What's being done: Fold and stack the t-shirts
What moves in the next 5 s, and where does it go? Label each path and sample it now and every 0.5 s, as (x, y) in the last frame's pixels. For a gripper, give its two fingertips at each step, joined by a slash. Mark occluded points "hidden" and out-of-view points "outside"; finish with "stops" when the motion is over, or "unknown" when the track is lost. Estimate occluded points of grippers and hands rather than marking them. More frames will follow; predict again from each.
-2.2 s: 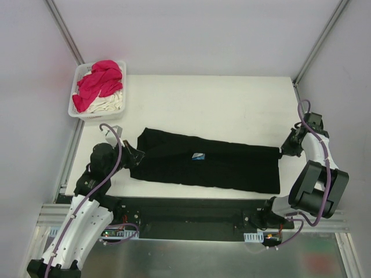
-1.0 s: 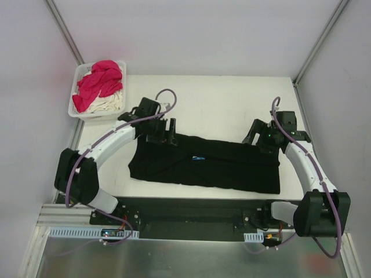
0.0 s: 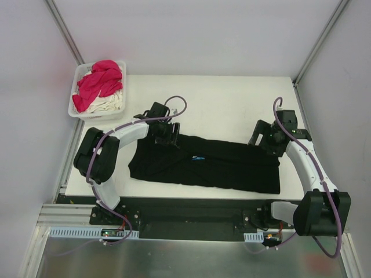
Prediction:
black t-shirt: (203, 162) (203, 162) (203, 162) (203, 162) (203, 162) (203, 162) (204, 154) (205, 146) (206, 139) (208, 137) (210, 138)
robot's left gripper: (170, 145)/(180, 146) (174, 145)/(175, 145) (178, 161)/(180, 162) (167, 148)/(186, 151) (162, 146)/(180, 138) (159, 153)/(175, 143) (157, 151)/(172, 138) (159, 138)/(174, 127) (167, 121)/(181, 111) (178, 107)/(190, 95) (187, 99)/(196, 86)
robot's right gripper: (249, 144)/(267, 152) (249, 145)/(267, 152) (248, 147)/(266, 155) (247, 150)/(265, 158) (248, 151)/(265, 159) (245, 157)/(262, 165) (247, 149)/(263, 158) (247, 137)/(262, 145) (245, 150)/(261, 159) (232, 156)/(247, 164) (214, 165)/(230, 172)

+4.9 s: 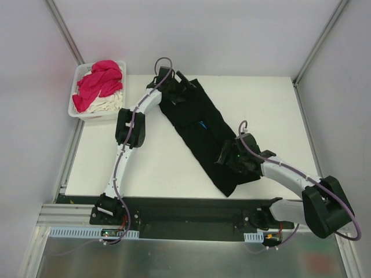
robot's left gripper: (185, 101)/(195, 88) (199, 97)/(207, 85) (202, 94)/(209, 82) (202, 92)/(209, 80) (198, 89)/(206, 77) (166, 67)/(180, 56) (163, 191)/(180, 183) (172, 190)/(185, 181) (177, 192)/(187, 185) (183, 189)/(187, 187) (183, 188)/(183, 187)
robot's right gripper: (216, 162)/(231, 170) (206, 176)/(225, 179) (200, 181)/(219, 181) (190, 180)/(208, 179) (189, 175)/(207, 173) (228, 129)/(246, 134) (229, 182)/(242, 191) (229, 186)/(238, 193) (229, 191)/(235, 195) (231, 192)/(234, 194) (232, 193)/(232, 193)

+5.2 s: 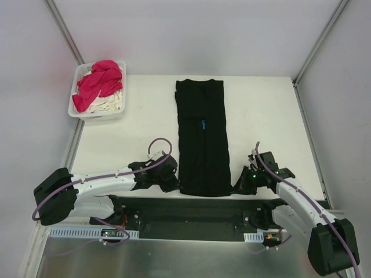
black t-shirt: (203, 137) (201, 126) (200, 117) (200, 115) (200, 113) stops
robot's left gripper: (181, 186)/(181, 186) (181, 151)/(182, 151) (181, 128)/(181, 127) (182, 128)/(183, 128) (182, 123)/(183, 123) (173, 116)/(188, 108) (177, 110)/(193, 103) (187, 121)/(201, 112) (179, 106)/(192, 98) (161, 105)/(178, 99) (169, 145)/(181, 140)
robot's right gripper: (231, 192)/(231, 192) (226, 158)/(226, 158) (221, 128)/(221, 128) (221, 125)/(221, 125) (221, 123)/(221, 123) (215, 113)/(228, 118) (216, 104)/(230, 110) (225, 111)/(239, 120) (224, 113)/(238, 122) (218, 124)/(232, 131) (219, 140)/(231, 147)

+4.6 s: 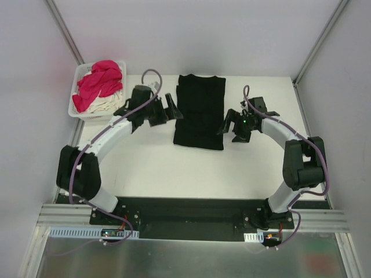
black t-shirt: (200, 112) (200, 112) (200, 112) (197, 118) (195, 127) (189, 141) (186, 135) (186, 129) (185, 125) stops
robot's left gripper: (166, 121)/(182, 116) (171, 144)/(182, 139) (174, 141)/(177, 140) (175, 141)/(176, 141) (170, 157)/(171, 157) (166, 180)/(167, 180) (160, 147)/(160, 147) (160, 120)/(160, 120) (161, 107)/(161, 107) (160, 107)/(168, 102) (152, 87)/(168, 77)
robot's right gripper: (218, 133)/(232, 140) (218, 141)/(229, 147) (215, 142)/(223, 147) (217, 148)/(217, 148) (218, 163)/(218, 163) (219, 181)/(219, 181) (215, 146)/(215, 146) (210, 118)/(211, 118) (206, 105)/(206, 106) (203, 105)/(207, 106) (202, 97)/(215, 104)

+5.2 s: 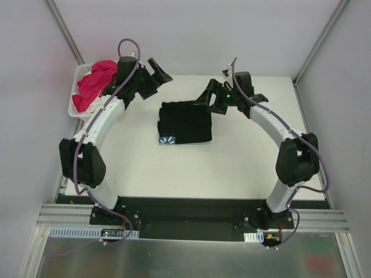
robot's left gripper: (157, 90)/(171, 79) (169, 106)/(179, 94) (167, 104)/(179, 94) (158, 96)/(172, 88) (159, 141)/(173, 132) (142, 117)/(161, 112) (133, 127)/(152, 120) (133, 129)/(150, 121) (127, 128)/(143, 117) (122, 122)/(138, 111) (119, 118)/(134, 107)
robot's right gripper: (195, 104)/(207, 110) (193, 126)/(204, 131) (194, 122)/(207, 127) (196, 81)/(208, 88) (196, 97)/(208, 106) (221, 90)/(237, 94) (233, 147)/(250, 154) (214, 123)/(229, 132) (205, 120)/(218, 127) (204, 119)/(215, 124) (209, 122)/(209, 122)

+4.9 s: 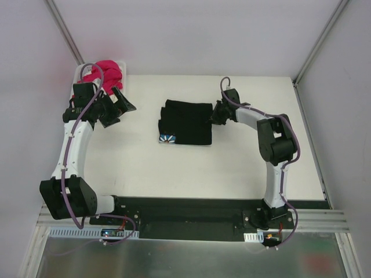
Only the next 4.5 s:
black t-shirt: (185, 123) (208, 119) (245, 110) (267, 109) (272, 110) stops
robot's left gripper: (120, 119)/(135, 107) (117, 112)/(132, 101) (110, 106)/(127, 97) (108, 107)/(126, 97) (109, 100)/(126, 91) (102, 99)/(121, 91) (106, 123)/(125, 115) (106, 129)/(125, 121) stops
robot's right gripper: (208, 121)/(209, 122) (233, 114)/(233, 114) (267, 106)/(268, 106) (290, 107)/(290, 107) (290, 104)/(308, 108) (293, 78)/(314, 84) (261, 134)/(275, 142) (261, 128)/(274, 137) (263, 125)/(276, 133) (265, 120)/(278, 129)

